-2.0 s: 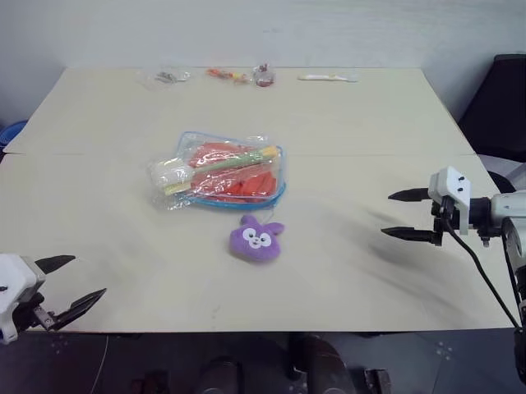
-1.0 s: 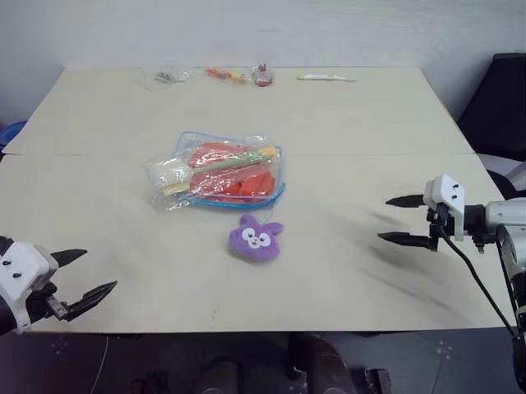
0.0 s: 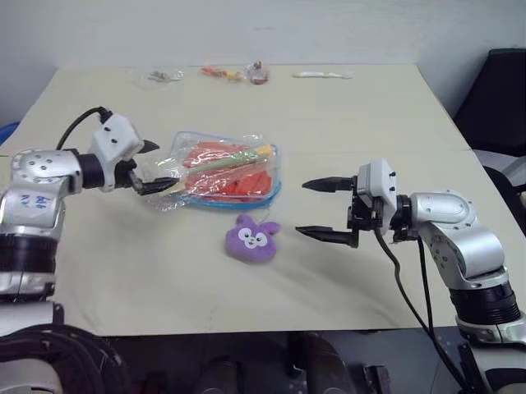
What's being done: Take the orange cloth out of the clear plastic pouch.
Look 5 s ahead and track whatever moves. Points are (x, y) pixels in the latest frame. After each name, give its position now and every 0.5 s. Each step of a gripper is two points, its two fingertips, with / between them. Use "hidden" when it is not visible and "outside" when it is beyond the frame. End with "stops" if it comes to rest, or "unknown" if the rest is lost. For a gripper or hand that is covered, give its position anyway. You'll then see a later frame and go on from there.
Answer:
green brush in plastic wrap: (207, 167) (207, 167) (179, 159) (43, 197) (28, 235) (27, 238) (24, 241) (22, 242) (23, 242) (30, 240) (35, 238)
clear pouch with blue trim: (224, 171) (224, 171) (214, 172) (218, 171) (220, 171) (218, 171) (216, 173) (217, 179) (213, 192) (214, 202) (215, 210)
orange cloth: (225, 172) (225, 172) (215, 174) (219, 172) (220, 172) (218, 172) (216, 174) (217, 179) (214, 194) (215, 203) (215, 211)
purple plush bunny charm: (251, 240) (251, 240) (244, 241) (249, 240) (250, 240) (248, 241) (247, 242) (247, 245) (252, 256) (258, 266) (263, 275)
left gripper: (159, 147)/(180, 179) (167, 163)/(180, 190) (131, 170)/(146, 185) (10, 233)/(30, 236) (34, 245)/(43, 252) (103, 189)/(112, 215) (159, 163)/(165, 196) (164, 185)/(167, 201) (164, 213)/(165, 219) (166, 224)/(166, 232) (167, 230)/(170, 245)
right gripper: (302, 185)/(294, 228) (302, 190)/(293, 232) (293, 179)/(286, 224) (269, 182)/(269, 231) (269, 182)/(269, 230) (283, 184)/(279, 230) (296, 188)/(289, 232) (302, 188)/(295, 232) (308, 192)/(301, 237) (305, 202)/(304, 249) (303, 211)/(307, 258)

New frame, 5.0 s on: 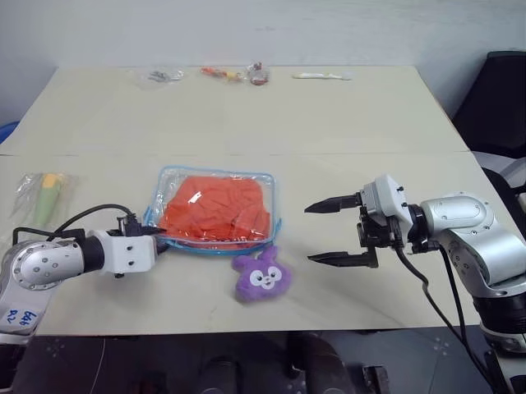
clear pouch with blue trim: (215, 210) (215, 210) (211, 212) (215, 210) (214, 209) (211, 208) (211, 208) (213, 207) (232, 212) (245, 215) (249, 216)
orange cloth: (215, 211) (215, 211) (213, 212) (216, 209) (215, 209) (214, 209) (214, 209) (215, 208) (234, 212) (246, 215) (250, 216)
purple plush bunny charm: (263, 275) (263, 275) (261, 277) (267, 269) (262, 268) (250, 268) (252, 264) (251, 267) (178, 264) (137, 259) (161, 257)
left gripper: (167, 230)/(170, 245) (170, 213)/(182, 258) (242, 254)/(245, 302) (251, 254)/(258, 292) (242, 265)/(246, 282) (229, 268)/(231, 276) (233, 264)/(234, 273) (230, 268)/(232, 277) (154, 261)/(156, 270) (109, 252)/(114, 266) (134, 243)/(148, 274)
right gripper: (303, 211)/(307, 258) (305, 210)/(307, 256) (308, 209)/(308, 254) (296, 210)/(295, 255) (287, 209)/(286, 246) (274, 219)/(275, 245) (263, 225)/(265, 237) (264, 231)/(265, 236) (288, 233)/(290, 237) (304, 232)/(307, 241) (304, 223)/(309, 255)

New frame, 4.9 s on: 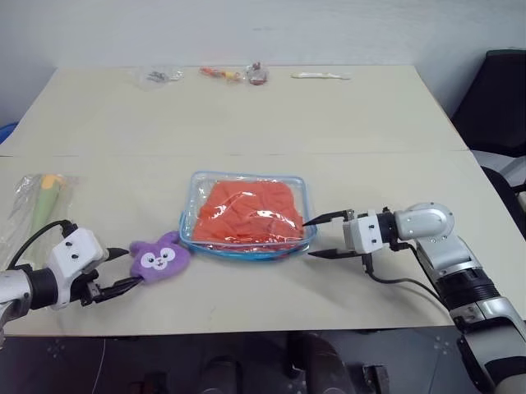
clear pouch with blue trim: (248, 216) (253, 216) (248, 216) (251, 212) (252, 216) (251, 217) (257, 215) (270, 209) (279, 205) stops
orange cloth: (249, 216) (253, 216) (249, 216) (252, 213) (253, 216) (253, 218) (258, 216) (271, 210) (280, 205) (280, 205) (276, 201)
purple plush bunny charm: (160, 258) (165, 256) (158, 258) (160, 258) (160, 258) (160, 256) (164, 256) (173, 256) (179, 255) stops
left gripper: (130, 251)/(144, 278) (150, 209)/(163, 256) (198, 212)/(202, 253) (214, 227)/(216, 242) (218, 233)/(221, 247) (217, 228)/(220, 252) (226, 224)/(227, 240) (241, 208)/(242, 218) (253, 199)/(254, 205) stops
right gripper: (302, 225)/(307, 254) (316, 217)/(316, 261) (309, 228)/(307, 273) (308, 246)/(308, 262) (310, 252)/(310, 257) (311, 254)/(311, 258) (307, 251)/(307, 257) (290, 236)/(288, 252) (285, 220)/(280, 242) (298, 209)/(278, 240) (292, 207)/(273, 234)

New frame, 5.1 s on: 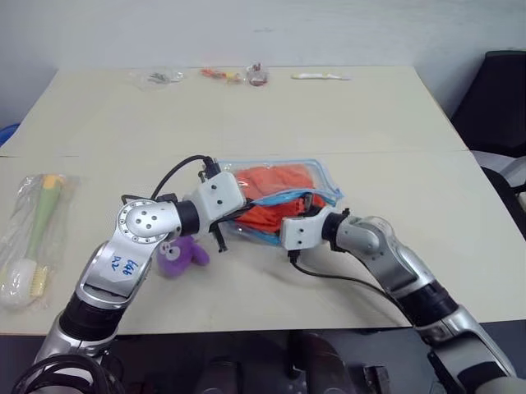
clear pouch with blue trim: (275, 202) (276, 199) (278, 200) (280, 196) (302, 189) (306, 185) (297, 190) (272, 173) (270, 174) (265, 174) (258, 174)
orange cloth: (275, 200) (274, 200) (274, 203) (276, 212) (273, 250) (261, 254) (273, 259) (317, 234) (375, 171) (411, 153) (402, 188)
purple plush bunny charm: (180, 254) (182, 254) (184, 253) (187, 250) (196, 243) (224, 218) (228, 219) hidden (227, 221) (223, 222) (217, 224)
left gripper: (254, 199)/(255, 205) (254, 198)/(256, 203) (255, 197)/(256, 202) (255, 192)/(256, 197) (260, 179)/(261, 184) (280, 160)/(283, 166) (264, 165)/(266, 170) (246, 181)/(249, 193) (228, 177)/(238, 211) (209, 180)/(223, 226) (193, 203)/(204, 250)
right gripper: (289, 207)/(272, 232) (285, 211)/(273, 229) (284, 215)/(278, 230) (291, 224)/(290, 237) (303, 242)/(302, 264) (289, 254)/(292, 270) (304, 253)/(308, 271) (365, 209)/(367, 230) (402, 152)/(400, 166) (422, 149)/(417, 166) (410, 197)/(403, 221)

